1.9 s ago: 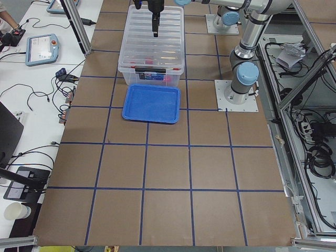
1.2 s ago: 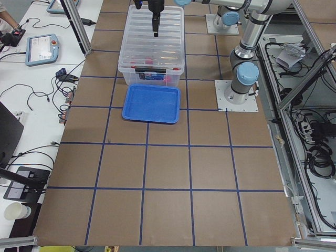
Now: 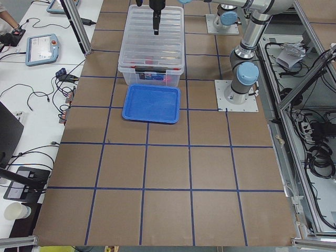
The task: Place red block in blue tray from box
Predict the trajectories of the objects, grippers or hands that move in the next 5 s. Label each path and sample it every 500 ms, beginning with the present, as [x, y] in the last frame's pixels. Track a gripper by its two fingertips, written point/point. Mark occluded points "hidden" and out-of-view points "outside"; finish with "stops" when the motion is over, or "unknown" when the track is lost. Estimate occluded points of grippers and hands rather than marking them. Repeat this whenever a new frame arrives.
clear plastic box lid: [154, 38] [154, 38] [154, 38] [154, 38] [154, 36] [154, 31] [155, 24] [155, 19] [155, 18] stops
robot's right gripper: [152, 3]/outside [151, 7]/[154, 0] [151, 9]/[154, 2] [151, 9]/[154, 3] [151, 10]/[153, 3] [150, 6]/outside [150, 2]/outside outside outside stops

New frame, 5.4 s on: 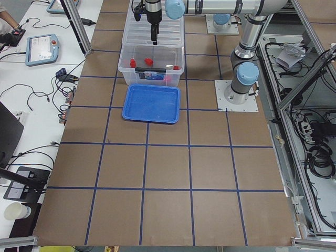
robot's left gripper: [155, 46]/[157, 36] [156, 60]/[156, 50] [157, 66]/[156, 55] [157, 68]/[157, 58] [158, 70]/[158, 60] [159, 73]/[159, 62] [159, 75]/[159, 65] [160, 77]/[160, 66] [159, 78]/[160, 68] [159, 79]/[160, 70] [159, 81]/[159, 72]

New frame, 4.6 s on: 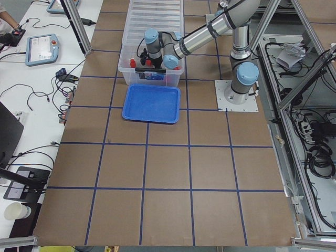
red block: hidden hidden hidden hidden [153, 64] [152, 77] [152, 91] [151, 103] stops
robot's left gripper: [159, 79]/[160, 70] [159, 81]/[159, 72] [158, 80]/[159, 74] [155, 75]/[156, 71] [154, 64]/[154, 61] [151, 70]/[152, 66] [150, 99]/[150, 94] [153, 107]/[154, 102] [151, 107]/[153, 94] [145, 85]/[147, 73] [146, 50]/[147, 39]

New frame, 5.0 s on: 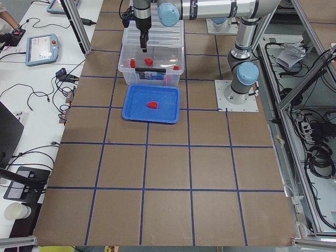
clear plastic box lid: [155, 17] [155, 20] [155, 23] [155, 28] [154, 32] [154, 37] stops
robot's left gripper: [145, 51]/[147, 40] [153, 40]/[155, 30] [156, 42]/[158, 33] [155, 43]/[157, 34] [155, 43]/[157, 32] [154, 43]/[157, 32] [153, 41]/[156, 31] [155, 42]/[157, 31] [153, 41]/[156, 30] [156, 42]/[158, 31] [156, 42]/[159, 31]
robot's right gripper: outside outside outside [159, 5]/outside [159, 8]/[159, 1] [159, 8]/[159, 2] [158, 8]/[159, 1] outside outside outside outside

